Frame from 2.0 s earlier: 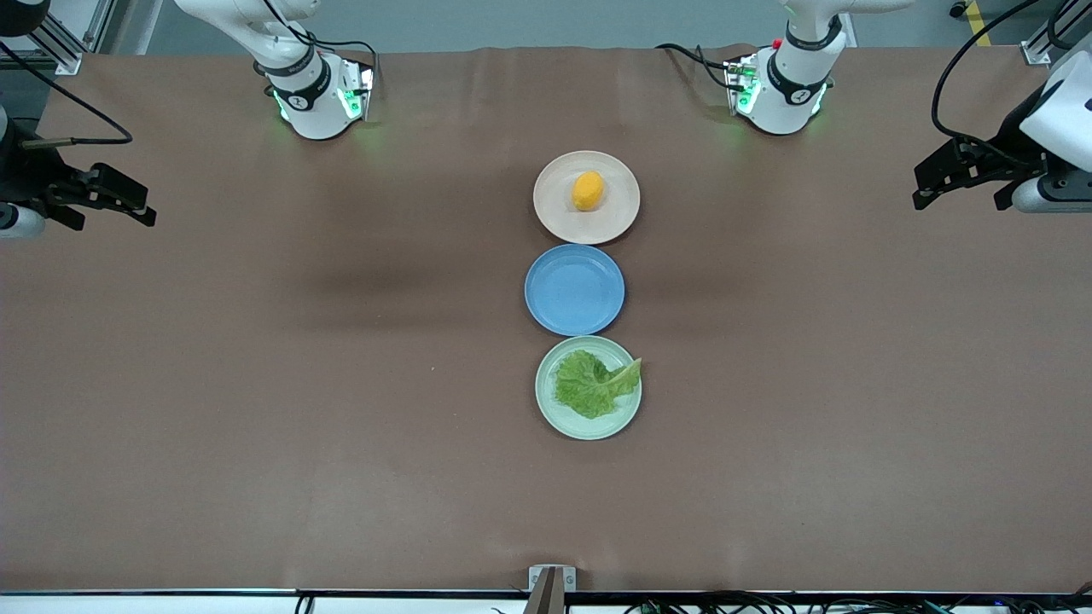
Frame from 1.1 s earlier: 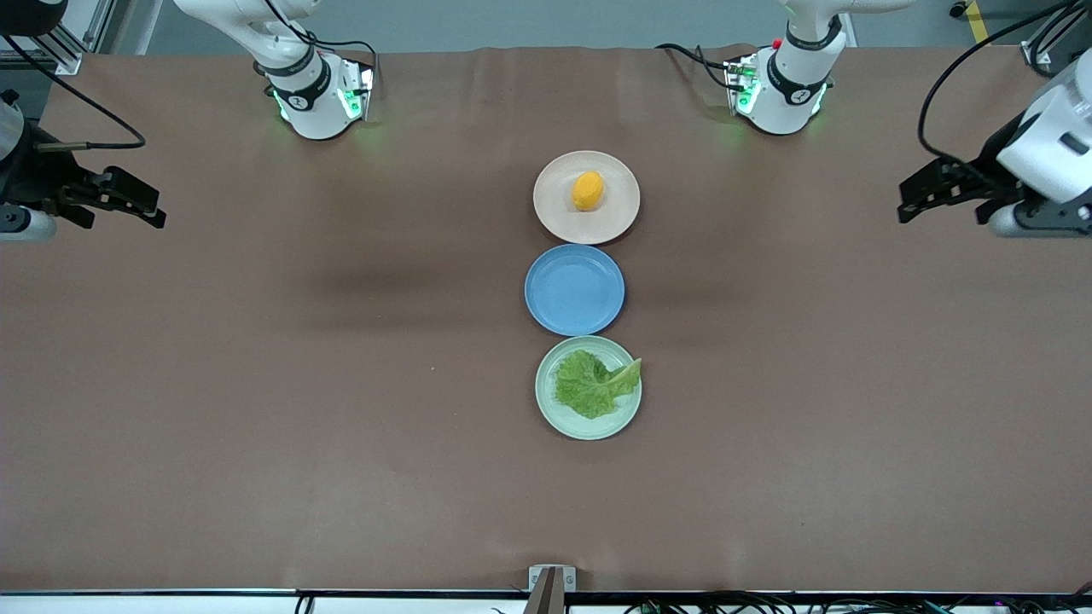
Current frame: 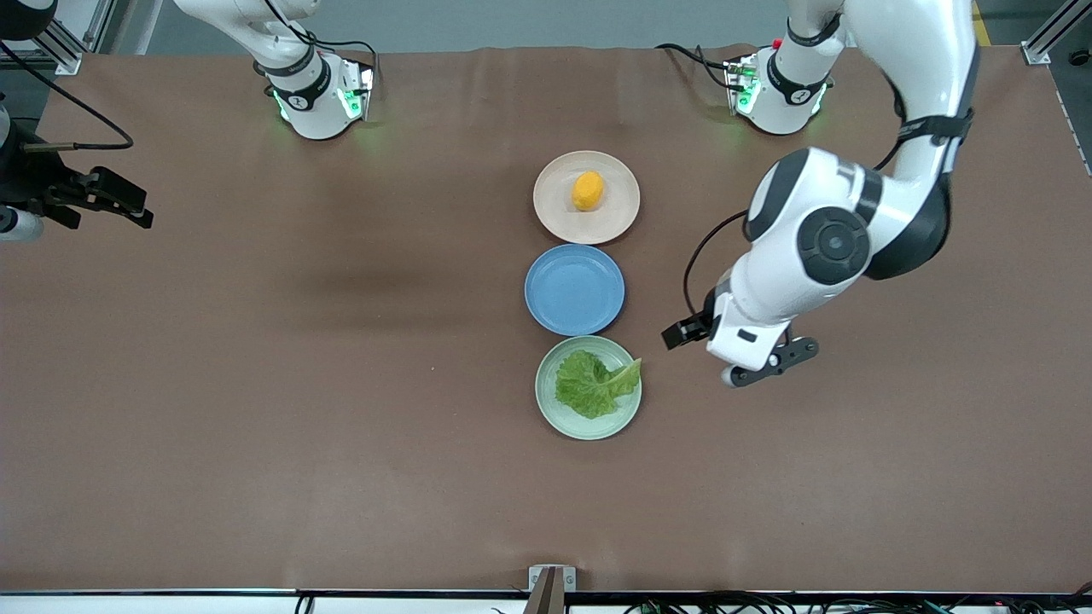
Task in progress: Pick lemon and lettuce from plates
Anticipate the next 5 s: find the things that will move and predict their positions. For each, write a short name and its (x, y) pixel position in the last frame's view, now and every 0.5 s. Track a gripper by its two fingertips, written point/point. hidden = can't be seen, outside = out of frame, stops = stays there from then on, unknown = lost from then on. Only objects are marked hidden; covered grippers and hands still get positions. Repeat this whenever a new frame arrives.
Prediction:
green lettuce leaf: (592, 384) (592, 384) (592, 384) (592, 384) (592, 384) (596, 382) (604, 379) (613, 375) (687, 356) (746, 320) (763, 314)
robot's left gripper: (675, 341)/(724, 321) (609, 356)/(653, 336) (575, 367)/(613, 345) (571, 385)/(608, 363) (570, 383)/(601, 365) (576, 380)/(592, 371) (579, 381)/(583, 379) (583, 377)/(585, 375) (679, 345)/(681, 343) (738, 314)/(740, 311) (755, 306)/(757, 304)
robot's right gripper: (81, 223)/(149, 223) (76, 223)/(144, 223) (102, 251)/(165, 250) (190, 243)/(246, 252) (346, 208)/(400, 225) (465, 171)/(514, 186) (537, 163)/(580, 177) (556, 171)/(594, 188) (568, 177)/(605, 194) (571, 186)/(604, 200) (575, 193)/(600, 203)

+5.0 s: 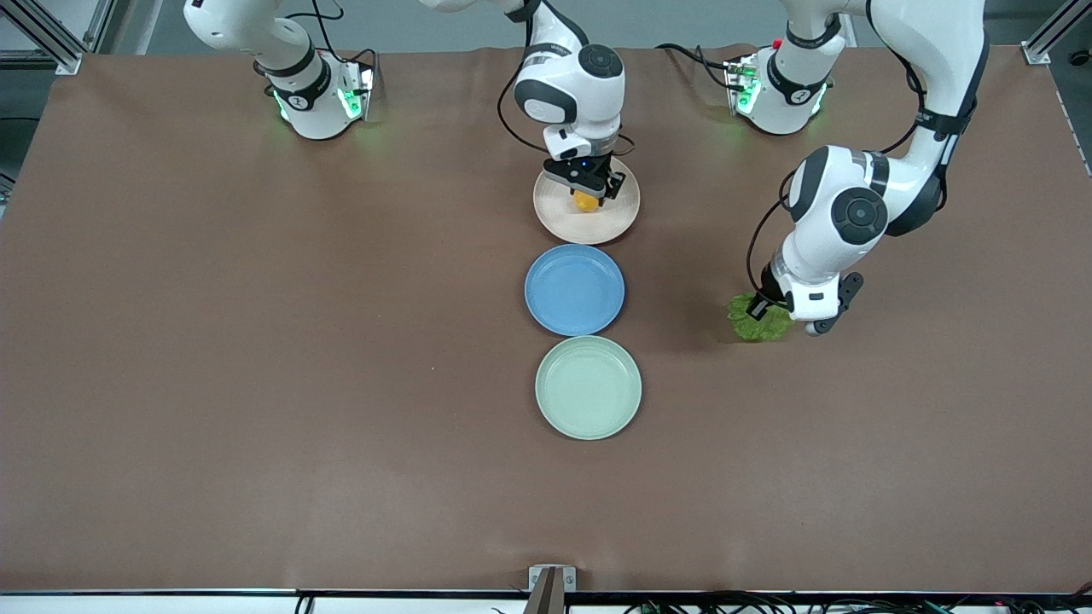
yellow lemon: (587, 193) (554, 207) (497, 228) (407, 257) (318, 286) (277, 304) (292, 307) (303, 310) stops
robot's left gripper: (754, 307)/(756, 305) (761, 304)/(763, 301) (764, 311)/(766, 309) (760, 321)/(768, 311) (764, 355)/(788, 326) (768, 345)/(811, 332) (808, 310)/(860, 307) (862, 259)/(922, 259) (908, 239)/(976, 239) (930, 244)/(1003, 244) (938, 238)/(1012, 241)
robot's right gripper: (575, 192)/(601, 203) (557, 205)/(584, 216) (470, 236)/(501, 244) (338, 293)/(370, 295) (272, 304)/(304, 304) (264, 308)/(294, 307) (280, 314)/(308, 312) (291, 314)/(319, 313) (284, 315)/(325, 313) (253, 320)/(299, 316) (171, 307)/(227, 304)

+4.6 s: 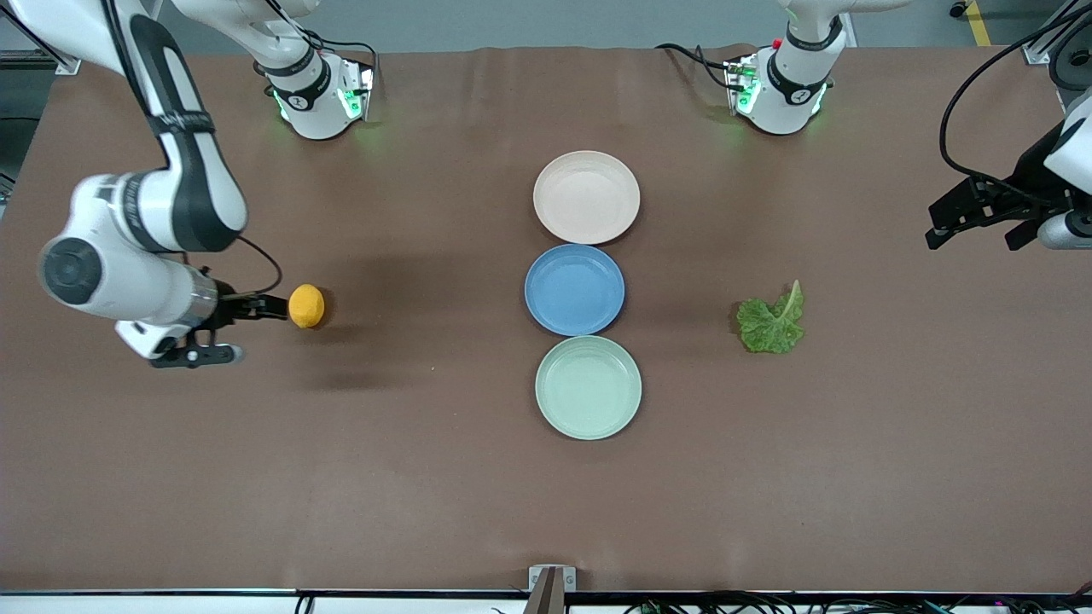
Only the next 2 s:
robot's left gripper: (932, 243)/(1005, 244) (947, 236)/(1021, 239) stops
robot's right gripper: (233, 319)/(282, 315) (152, 301)/(210, 299) (88, 293)/(153, 293) (86, 281)/(151, 281) (87, 271)/(152, 270)

